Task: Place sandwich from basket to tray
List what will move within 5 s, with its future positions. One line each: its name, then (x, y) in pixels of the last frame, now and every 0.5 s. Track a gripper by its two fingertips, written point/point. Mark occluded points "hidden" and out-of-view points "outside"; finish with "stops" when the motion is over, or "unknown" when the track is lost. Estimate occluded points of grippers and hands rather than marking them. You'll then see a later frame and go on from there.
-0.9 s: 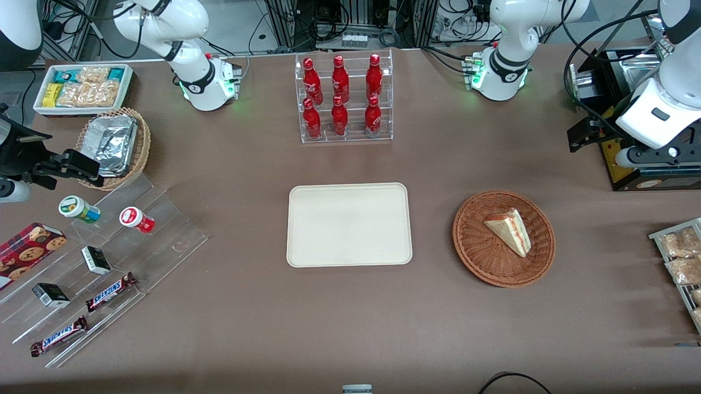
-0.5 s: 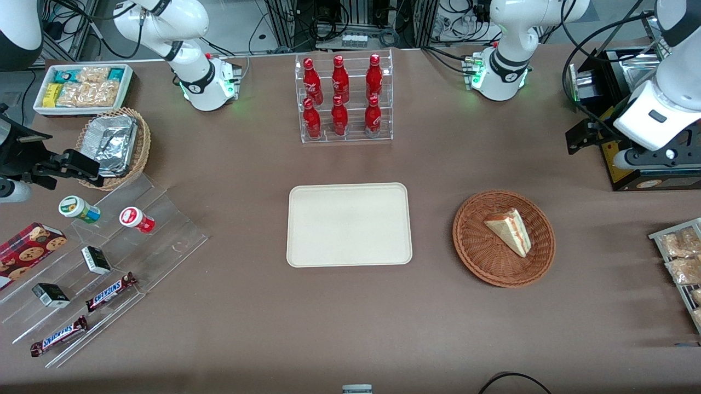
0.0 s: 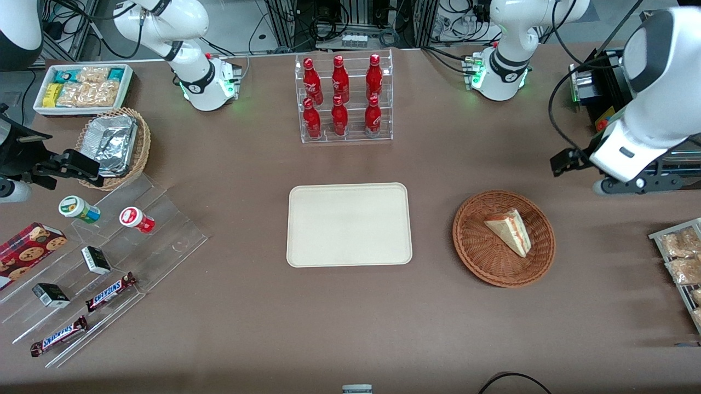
triangular sandwich: (509, 231) (509, 231) (509, 231) (509, 231) (509, 231) (509, 231) (513, 232) (514, 229) (515, 225) (482, 220) (427, 221)
gripper: (556, 173)/(598, 170) (538, 201)/(572, 191) (517, 216)/(546, 201) (506, 225)/(532, 209) (502, 231)/(526, 215) (501, 229)/(519, 216) (509, 226)/(516, 221) (528, 222)/(533, 219) (524, 212)/(530, 211) (487, 199)/(494, 200) (430, 202)/(436, 203)

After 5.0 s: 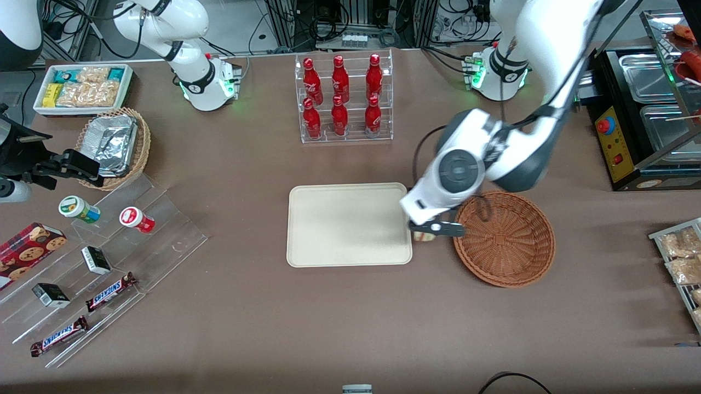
triangular sandwich: (424, 221) (387, 228) (381, 229) (375, 231) stops
gripper: (427, 202)/(433, 203) (387, 212)/(393, 212) (378, 219)/(384, 220) (376, 220)/(381, 220) (367, 219)/(387, 220) (360, 223)/(390, 223) (363, 228)/(395, 227) (398, 229)/(433, 223) (457, 221)/(495, 211) (531, 198)/(574, 193) (561, 166)/(606, 160)

